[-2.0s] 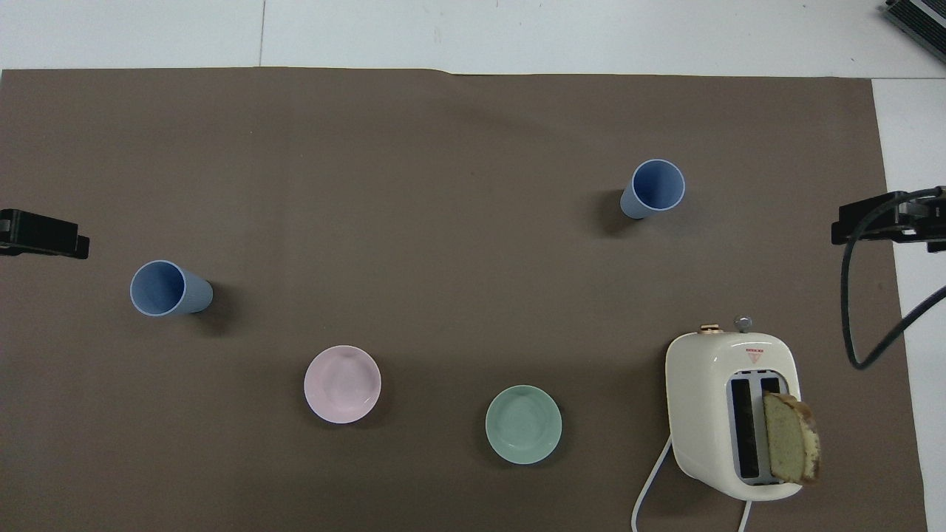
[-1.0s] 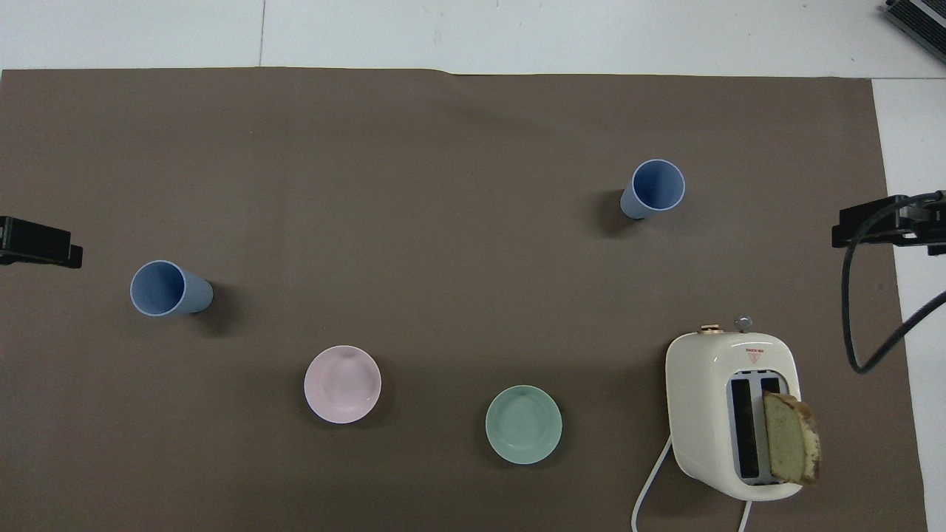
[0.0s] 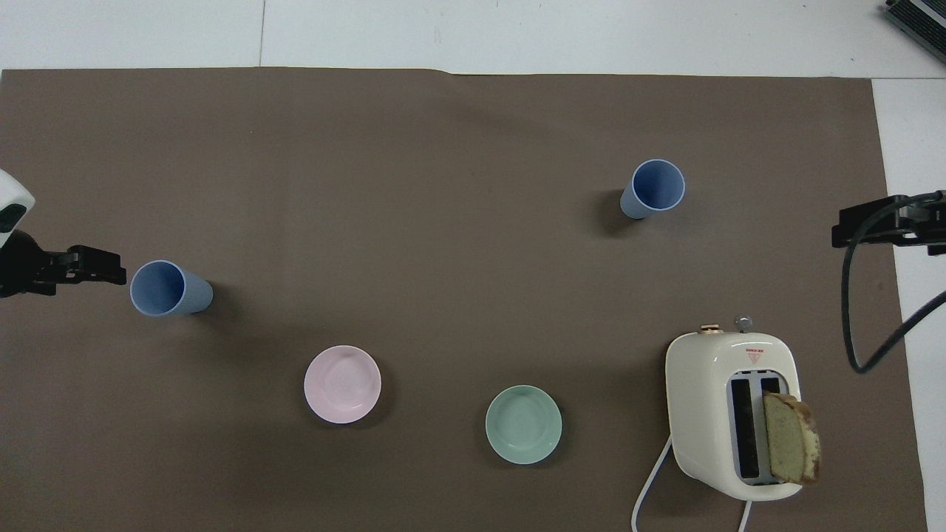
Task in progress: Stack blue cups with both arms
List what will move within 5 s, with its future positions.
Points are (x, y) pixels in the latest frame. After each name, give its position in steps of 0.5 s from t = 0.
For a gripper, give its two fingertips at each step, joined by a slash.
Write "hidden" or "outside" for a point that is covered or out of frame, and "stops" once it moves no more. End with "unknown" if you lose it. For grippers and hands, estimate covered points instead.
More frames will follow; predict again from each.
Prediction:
blue cup: (170, 290) (170, 290) (171, 289) (169, 280) (165, 227) (272, 180) (365, 197) (413, 233) (426, 251) (427, 259) (427, 260)
robot's left gripper: (120, 277)/(54, 288) (143, 286)/(84, 298) (163, 293)/(114, 304) (149, 293)/(146, 294) (127, 236)/(124, 237) (254, 195)/(252, 196) (360, 208)/(358, 210) (405, 248)/(403, 250) (402, 261)/(400, 262) (414, 265)/(402, 272) (396, 229)/(346, 256)

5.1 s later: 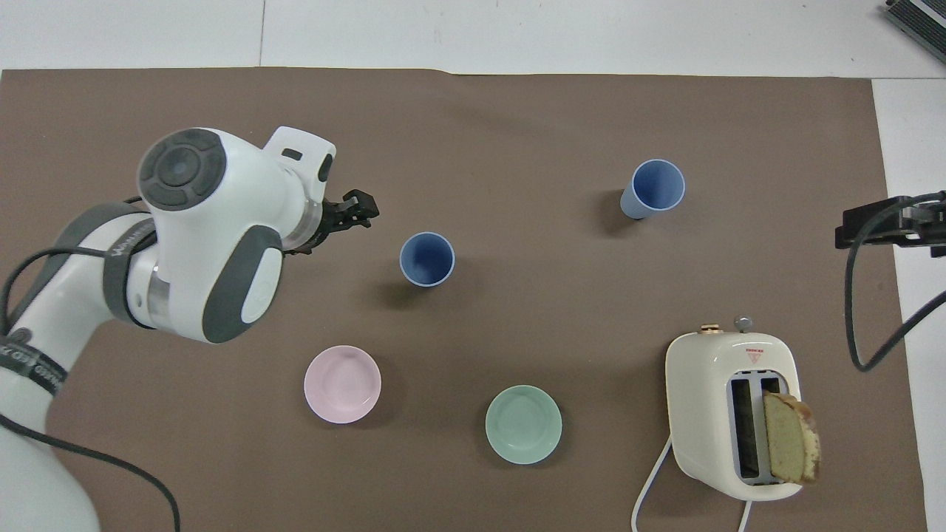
blue cup: (652, 189) (652, 189) (652, 189) (652, 189) (652, 189) (652, 189) (652, 189) (658, 188) (670, 185) (646, 224) (568, 246)
robot's left gripper: (366, 220)/(313, 246) (231, 228)/(171, 243) (173, 245)/(108, 248) (124, 250)/(47, 251) (71, 277)/outside stops
robot's right gripper: (932, 246)/(842, 238) (897, 221)/(813, 215) (824, 182)/(752, 180) (755, 170)/(694, 169) (726, 165)/(668, 165) (713, 185)/(658, 185) (700, 191)/(663, 191) (683, 188)/(680, 188) (697, 186)/(693, 186) (680, 224)/(676, 224) (600, 247)/(596, 247)

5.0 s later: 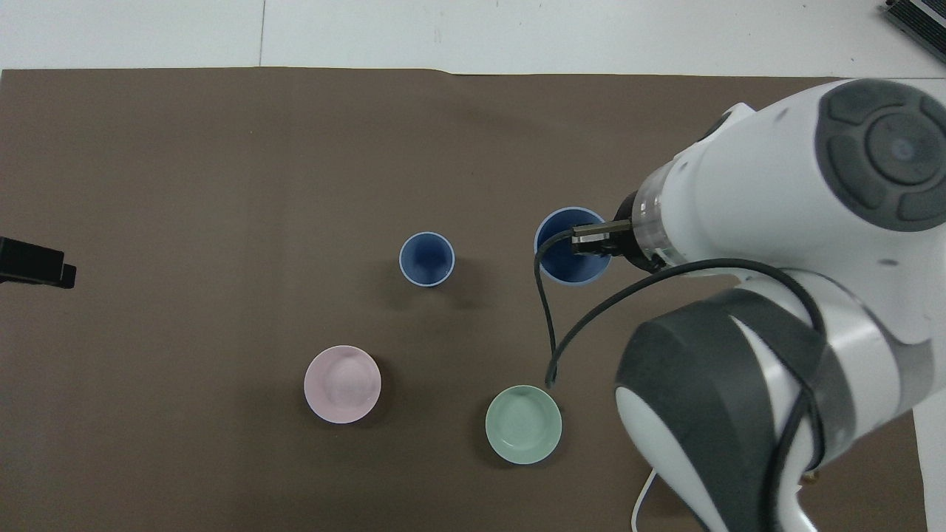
blue cup: (572, 245) (465, 273) (427, 281) (425, 262) (421, 249) (421, 248) (424, 251) stops
robot's right gripper: (605, 246)/(601, 246) (503, 275)/(499, 275) (464, 281)/(460, 281) (461, 263)/(458, 262) (452, 250)/(449, 250) (453, 249)/(449, 248) (453, 248)/(446, 248) (471, 248)/(424, 245) (599, 217)/(528, 205) (817, 202)/(734, 194) (878, 233)/(788, 223)

